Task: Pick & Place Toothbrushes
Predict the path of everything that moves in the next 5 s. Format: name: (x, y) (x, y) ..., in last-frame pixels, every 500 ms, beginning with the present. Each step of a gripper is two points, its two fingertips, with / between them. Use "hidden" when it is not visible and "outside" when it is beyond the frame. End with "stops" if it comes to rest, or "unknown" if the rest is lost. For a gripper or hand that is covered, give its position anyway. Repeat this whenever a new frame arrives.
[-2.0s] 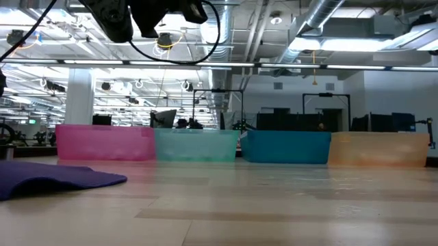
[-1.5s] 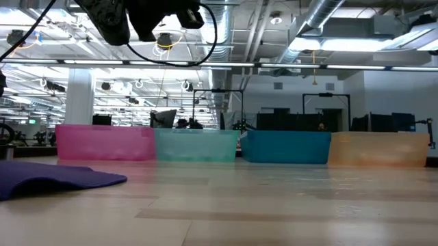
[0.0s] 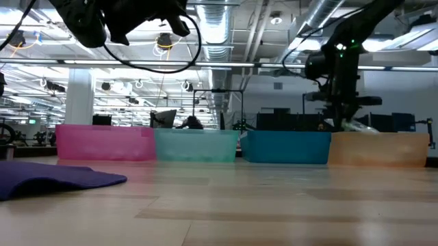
robot's right gripper: (337, 130)/(338, 130) (340, 148)/(342, 148) (336, 152)/(343, 151) (325, 135)/(339, 136) (302, 75)/(314, 83) outside/(304, 16) outside outside outside outside/(360, 13) (360, 13)/(347, 33)

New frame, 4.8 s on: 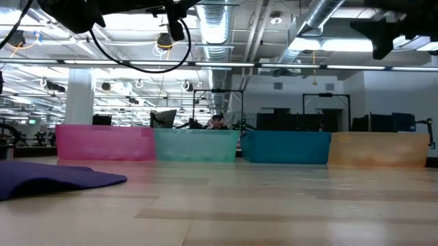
robot's left gripper: outside outside outside outside outside outside (118, 17)/outside (128, 49)/(126, 36) (128, 53)/(126, 44) (123, 77)/(118, 67) (111, 89)/(101, 78)
robot's right gripper: (363, 4)/(350, 24) (348, 48)/(339, 66) (345, 56)/(336, 72) stops

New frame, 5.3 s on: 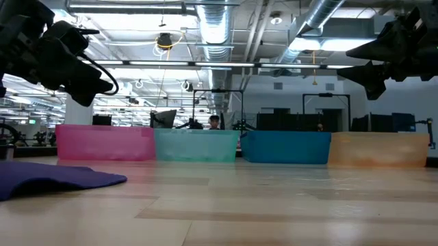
robot's left gripper: (111, 89)/(101, 78) (112, 87)/(102, 75) (112, 86)/(102, 74) (113, 84)/(103, 72) (113, 83)/(103, 71) (114, 82)/(103, 70) (114, 81)/(104, 69) (115, 79)/(104, 68) (115, 78)/(105, 66) stops

